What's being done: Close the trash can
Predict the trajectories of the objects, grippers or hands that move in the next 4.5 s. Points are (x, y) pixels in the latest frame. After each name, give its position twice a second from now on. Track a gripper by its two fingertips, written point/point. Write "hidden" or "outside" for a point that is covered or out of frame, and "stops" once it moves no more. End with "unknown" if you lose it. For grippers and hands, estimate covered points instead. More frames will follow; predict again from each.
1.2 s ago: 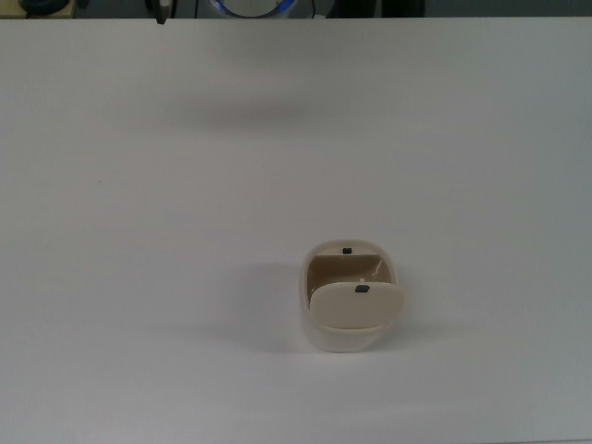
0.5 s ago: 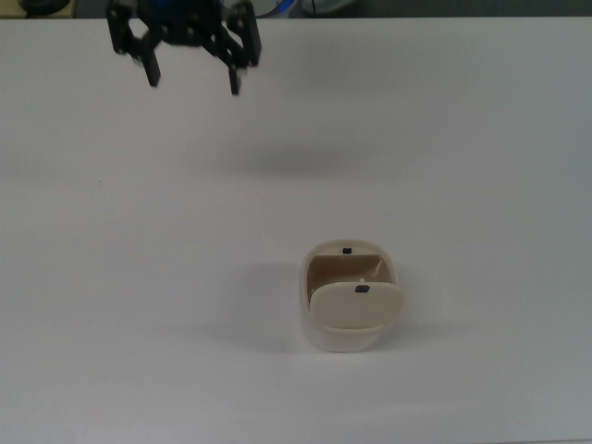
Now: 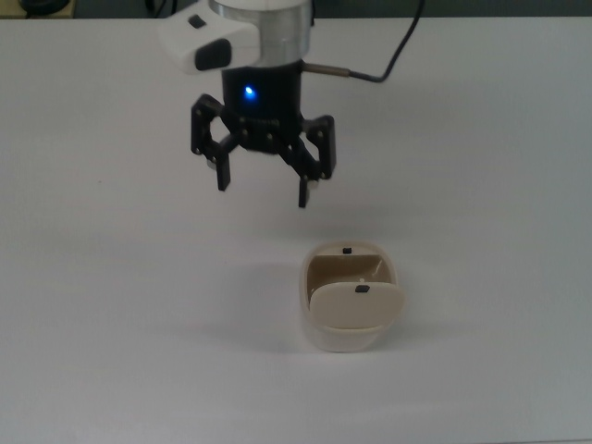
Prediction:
beige trash can lid: (357, 305) (357, 305) (357, 305) (357, 305) (355, 297) (352, 290) (349, 286) stops
gripper: (225, 186)/(297, 202) (281, 242)/(349, 259) (325, 277)/(350, 283) (358, 299)/(358, 299) (359, 305)/(360, 305) (368, 291)/(369, 291) (355, 271)/(356, 271) (350, 268)/(351, 268) (331, 250)/(331, 250) (287, 184)/(318, 190)

